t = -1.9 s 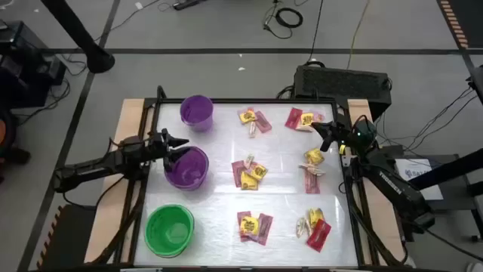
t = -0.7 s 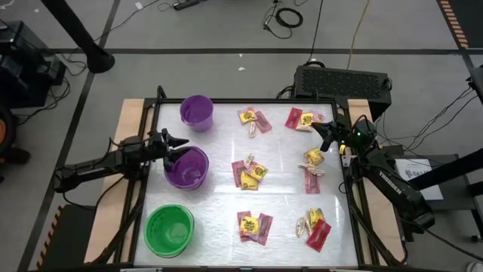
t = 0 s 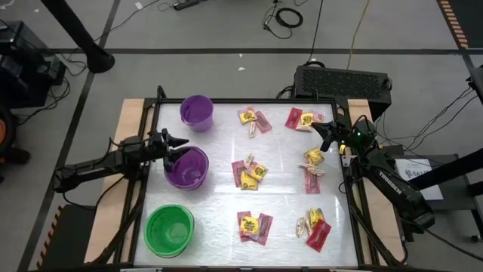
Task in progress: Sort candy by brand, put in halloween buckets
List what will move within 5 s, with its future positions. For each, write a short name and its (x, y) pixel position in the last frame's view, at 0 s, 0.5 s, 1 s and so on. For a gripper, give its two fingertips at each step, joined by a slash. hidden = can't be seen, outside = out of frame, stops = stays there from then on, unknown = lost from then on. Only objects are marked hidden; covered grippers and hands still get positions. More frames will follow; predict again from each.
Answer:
robot's left gripper: (189, 142)/(190, 149) (189, 142)/(190, 149) (189, 142)/(190, 149) (189, 142)/(190, 149) (188, 139)/(190, 147) (187, 136)/(189, 142) (182, 125)/(183, 131) (200, 119)/(202, 127) (205, 124)/(207, 133) stops
robot's right gripper: (311, 123)/(311, 123) (311, 123)/(311, 123) (311, 124)/(311, 124) (311, 123)/(311, 123) (316, 113)/(316, 113) (323, 114)/(323, 114) (292, 121)/(292, 121) (252, 149)/(252, 149) (256, 165)/(256, 161) (256, 172)/(258, 167) (253, 170)/(253, 170)

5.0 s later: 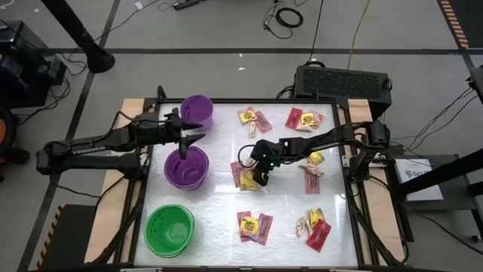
yellow candy packet: (254, 171) (215, 146) (189, 153) (184, 162) (186, 166) (189, 170) stops
yellow candy packet: (247, 116) (247, 116) (247, 116) (247, 116) (247, 116) (247, 116) (247, 116) (246, 116) (246, 117) (239, 119) (225, 128)
robot's left gripper: (203, 125)/(205, 135) (183, 115)/(188, 124) (179, 116)/(185, 124) (180, 116)/(185, 124) (184, 121)/(188, 129) (185, 121)/(189, 130) (185, 120)/(191, 126) (185, 118)/(191, 121) (188, 120)/(193, 125) (192, 127)/(196, 132) (188, 130)/(192, 137)
robot's right gripper: (253, 170)/(253, 170) (217, 143)/(217, 143) (192, 150)/(192, 150) (187, 157)/(187, 156) (189, 160)/(190, 157) (217, 128)/(218, 125) (245, 103)/(248, 101) (251, 111)/(257, 107) (249, 119)/(255, 115) (251, 120)/(251, 120) (229, 122)/(229, 122)

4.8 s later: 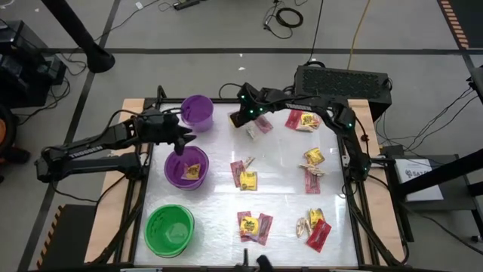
yellow candy packet: (235, 119) (210, 140) (190, 158) (187, 165) (191, 175) stops
robot's left gripper: (192, 131)/(196, 137) (181, 123)/(186, 130) (183, 124)/(188, 131) (184, 126)/(188, 133) (185, 126)/(189, 134) (185, 126)/(189, 133) (186, 125)/(190, 131) (186, 127)/(191, 129) (187, 128)/(192, 131) (190, 131)/(194, 135) (190, 131)/(195, 136)
robot's right gripper: (241, 119)/(241, 119) (204, 148)/(204, 148) (195, 154)/(195, 154) (192, 158)/(193, 156) (204, 152)/(206, 148) (268, 152)/(271, 148) (287, 174)/(289, 170) (298, 201)/(299, 197) (322, 211)/(324, 208) (320, 209)/(322, 205) (321, 212)/(324, 209)

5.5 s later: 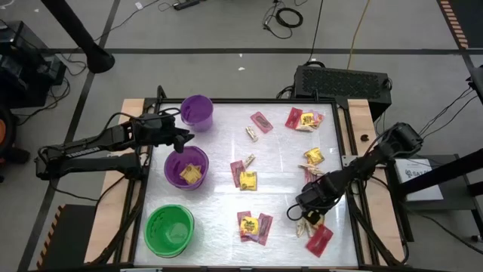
yellow candy packet: (317, 220) (317, 220) (316, 220) (316, 218) (306, 209) (253, 187) (200, 165) (186, 168) (191, 174) stops
robot's left gripper: (190, 132)/(195, 136) (190, 131)/(194, 136) (190, 131)/(195, 136) (190, 131)/(195, 136) (190, 131)/(195, 136) (190, 131)/(194, 136) (184, 133)/(190, 138) (182, 134)/(187, 139) (185, 149)/(186, 155) (185, 145)/(187, 152) (185, 145)/(187, 152)
robot's right gripper: (323, 212)/(323, 212) (309, 215)/(310, 214) (308, 215)/(317, 210) (312, 213)/(317, 210) (301, 203)/(301, 203) (234, 161)/(234, 161) (196, 157)/(196, 157) (184, 164)/(184, 164) (188, 168)/(189, 163) (232, 204)/(232, 198) (249, 225)/(250, 218)

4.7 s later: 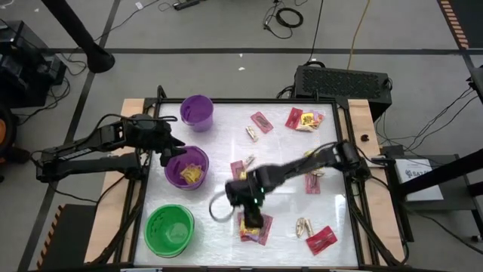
yellow candy packet: (250, 226) hidden hidden hidden (217, 191) (191, 170) (187, 166) (190, 170) (192, 172) stops
robot's left gripper: (185, 145)/(187, 151) (185, 144)/(187, 152) (186, 145)/(187, 152) (185, 144)/(187, 150) (185, 141)/(187, 148) (185, 141)/(187, 148) (185, 140)/(187, 147) (182, 133)/(187, 139) (181, 132)/(186, 136) (184, 131)/(189, 137) (184, 127)/(190, 131)
robot's right gripper: (249, 219)/(249, 213) (251, 227)/(252, 220) (256, 224)/(257, 218) (253, 207)/(254, 207) (214, 182)/(214, 182) (193, 163)/(193, 163) (191, 159)/(191, 159) (195, 167)/(196, 163) (219, 147)/(219, 142) (273, 127)/(276, 124) (302, 106)/(306, 104)

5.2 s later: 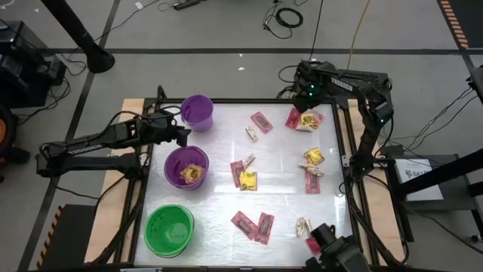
yellow candy packet: (306, 120) (306, 120) (302, 118) (278, 111) (229, 128) (194, 155) (184, 166) (189, 170) (193, 169) stops
robot's left gripper: (185, 128)/(192, 130) (188, 131)/(194, 134) (190, 135)/(196, 139) (190, 134)/(196, 140) (185, 137)/(189, 144) (177, 133)/(182, 140) (173, 133)/(178, 140) (175, 124)/(179, 131) (177, 125)/(181, 131) (185, 126)/(189, 133) (188, 129)/(192, 135)
robot's right gripper: (311, 110)/(314, 108) (312, 121)/(316, 120) (311, 118)/(311, 118) (284, 103)/(284, 103) (229, 126)/(229, 126) (196, 148)/(196, 148) (185, 160)/(185, 160) (187, 158)/(188, 154) (210, 141)/(211, 137) (285, 117)/(290, 113) (303, 120)/(308, 118)

